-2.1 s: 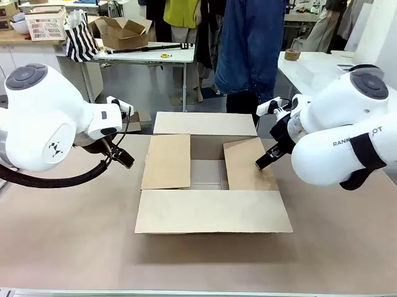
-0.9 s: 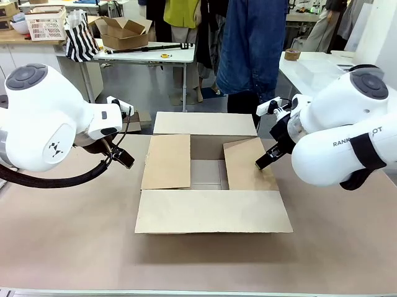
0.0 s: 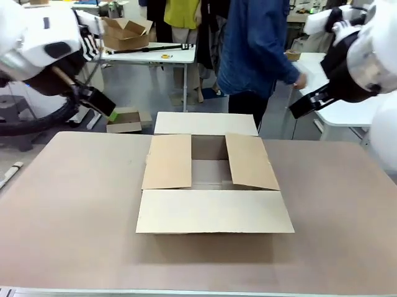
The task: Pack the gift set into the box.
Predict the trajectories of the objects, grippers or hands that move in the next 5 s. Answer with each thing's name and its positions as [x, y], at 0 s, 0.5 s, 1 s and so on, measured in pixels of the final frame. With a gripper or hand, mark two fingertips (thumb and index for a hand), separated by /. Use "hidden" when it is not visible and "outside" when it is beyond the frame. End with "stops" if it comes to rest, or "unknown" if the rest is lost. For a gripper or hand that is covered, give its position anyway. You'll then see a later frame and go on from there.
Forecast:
yellow and black highlighter: hidden [337, 90] [337, 90] [337, 90] [337, 90] [337, 90] [337, 90] [337, 90] [337, 75] [329, 71] [320, 71]
hand on the left: [305, 85]/[300, 88] [339, 93]/[335, 97] [336, 82]/[331, 88] [322, 68]/[317, 73] [322, 65]/[317, 70] [330, 70]/[324, 76] [338, 76]/[332, 81] [338, 88]/[332, 91] [337, 74]/[332, 78] [331, 69]/[326, 74] [324, 67]/[319, 72]
robot's left gripper: [109, 113]/[79, 98] [105, 111]/[85, 109] [14, 58]/[36, 93] [29, 58]/[46, 97] [14, 49]/[35, 90] [105, 62]/[97, 98] [197, 112]/[166, 122] [197, 112]/[166, 122] [196, 120]/[164, 126] [206, 129]/[170, 133] [189, 149]/[157, 143]
robot's right gripper: [330, 98]/[295, 112] [339, 107]/[311, 100] [394, 104]/[396, 62] outside outside stops

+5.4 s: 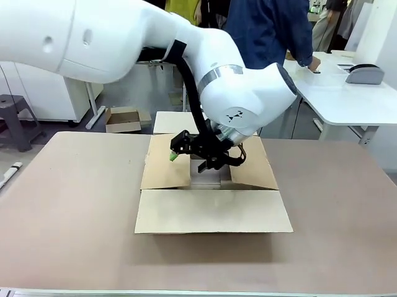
gray pouch with black trim: [364, 74] [364, 74] [364, 74] [363, 74] [349, 57] [334, 58] [327, 67] [325, 74] stops
hand on the left: [318, 66]/[313, 71] [333, 66]/[329, 72] [348, 67]/[345, 73] [363, 68]/[361, 74] [351, 51]/[347, 58] [338, 51]/[332, 58] [331, 59]/[325, 65] [329, 65]/[322, 71] [334, 61]/[327, 67] [342, 56]/[337, 62] [345, 66]/[348, 71]
robot's left gripper: [200, 171]/[173, 159] [195, 168]/[171, 154] [184, 169]/[161, 153] [177, 151]/[152, 135] [167, 134]/[139, 121] [152, 123]/[120, 117] [145, 132]/[114, 133] [129, 139]/[100, 147] stops
robot's right gripper: outside outside outside outside outside outside outside outside outside [331, 125]/[326, 88] [282, 145]/[267, 121]

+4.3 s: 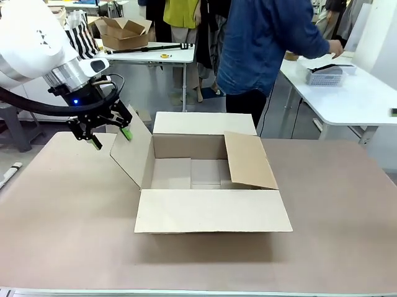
hand on the left: [341, 53]/[333, 59] [344, 62]/[344, 67] [344, 68]/[349, 73] outside outside outside outside [323, 64]/[324, 69] [323, 66]/[322, 72] [322, 65]/[320, 70] [321, 60]/[315, 65]
robot's right gripper: [388, 112]/[396, 68] [278, 148]/[262, 126] [284, 143]/[267, 120] [250, 149]/[222, 141] [250, 149]/[222, 141] [244, 151]/[215, 147] [264, 141]/[233, 141] [246, 150]/[216, 157] [253, 154]/[226, 166] [271, 130]/[243, 144] [280, 119]/[250, 133]

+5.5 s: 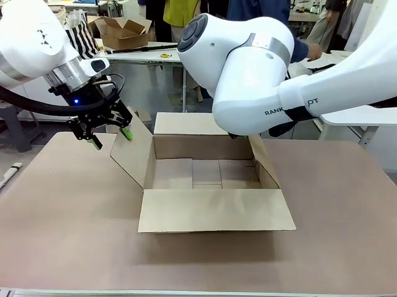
white perforated plastic basket: [325, 73] [325, 73] [325, 73] [325, 73] [325, 73] [325, 73] [325, 73] [325, 73] [325, 73] [327, 65] [323, 60]
gray pouch with black trim: [325, 74] [325, 74] [325, 74] [325, 74] [325, 74] [325, 74] [325, 74] [325, 74] [325, 74] [325, 63] [320, 57]
hand on the left: [320, 55]/[310, 61] [291, 83]/[283, 87] [262, 111]/[256, 113] [266, 114]/[260, 117] [270, 117]/[263, 120] [274, 119]/[267, 123] [296, 97]/[290, 101] [319, 74]/[313, 79] [326, 72]/[320, 79] [331, 62]/[325, 69] [323, 55]/[318, 63]
hand on the right: outside outside outside outside outside outside outside [295, 50]/[300, 53] outside [307, 42]/[313, 45] [311, 44]/[318, 46]
robot's right gripper: [279, 123]/[249, 137] [300, 141]/[267, 144] [319, 154]/[288, 143] stops

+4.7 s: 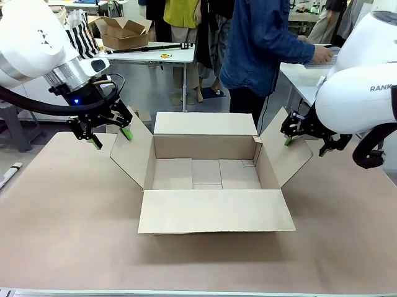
white perforated plastic basket: [328, 59] [319, 61] [298, 67] [274, 74] [246, 83] [220, 109] [211, 147] [210, 163] [210, 169] stops
gray pouch with black trim: [324, 56] [318, 58] [292, 64] [255, 68] [220, 73] [191, 97] [182, 138] [181, 159] [182, 166] stops
yellow and black highlighter: hidden hidden hidden hidden hidden [243, 114] [236, 150] [238, 168] [239, 173] stops
white device with dark screen: hidden hidden hidden [279, 73] [250, 81] [226, 106] [218, 145] [217, 165] [217, 172] stops
white marker with black cap: hidden hidden hidden hidden hidden hidden [246, 153] [244, 170] [244, 175] stops
hand on the left: [332, 55]/[326, 62] [316, 56]/[312, 64] [280, 60]/[278, 68] [240, 59]/[238, 69] [204, 61]/[199, 70] [174, 84]/[165, 92] [162, 124]/[153, 133] [167, 139]/[155, 157] [175, 144]/[158, 161] [191, 121]/[182, 128] outside
hand on the right: [307, 42]/[313, 45] [314, 45]/[322, 47] [312, 52]/[319, 56] [302, 62]/[308, 67] [283, 73]/[290, 79] [264, 96]/[271, 103] [255, 132]/[264, 137] [251, 150]/[261, 156] [249, 153]/[262, 164] [257, 127]/[264, 134] [259, 123]/[262, 128]

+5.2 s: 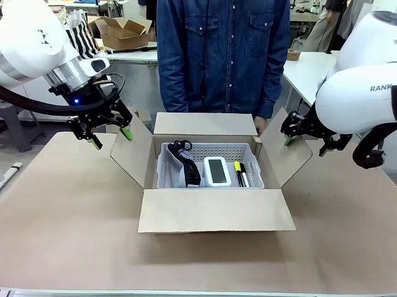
hand on the left: outside outside outside outside outside outside [172, 113]/[165, 116] [165, 121]/[163, 132] [156, 127]/[161, 144] [143, 134]/[153, 151] [130, 143]/[141, 161]
hand on the right: [257, 129]/[261, 134] [258, 130]/[262, 134] [260, 131]/[263, 135] [264, 134]/[268, 138] [267, 137]/[272, 140] [263, 137]/[269, 139] [259, 123]/[262, 127] [251, 131]/[254, 136] [250, 136]/[250, 145] [250, 131]/[248, 146] [241, 132]/[242, 146]
robot's left gripper: [129, 139]/[101, 148] [129, 139]/[101, 148] [129, 139]/[101, 148] [129, 138]/[101, 147] [124, 95]/[107, 114] [74, 85]/[89, 115] [82, 83]/[95, 112] stops
robot's right gripper: [319, 154]/[287, 143] [319, 154]/[287, 143] [319, 154]/[287, 143] [317, 153]/[286, 141] [306, 120]/[280, 96] [375, 112]/[382, 62] [349, 116]/[347, 67] [356, 116]/[355, 67] stops

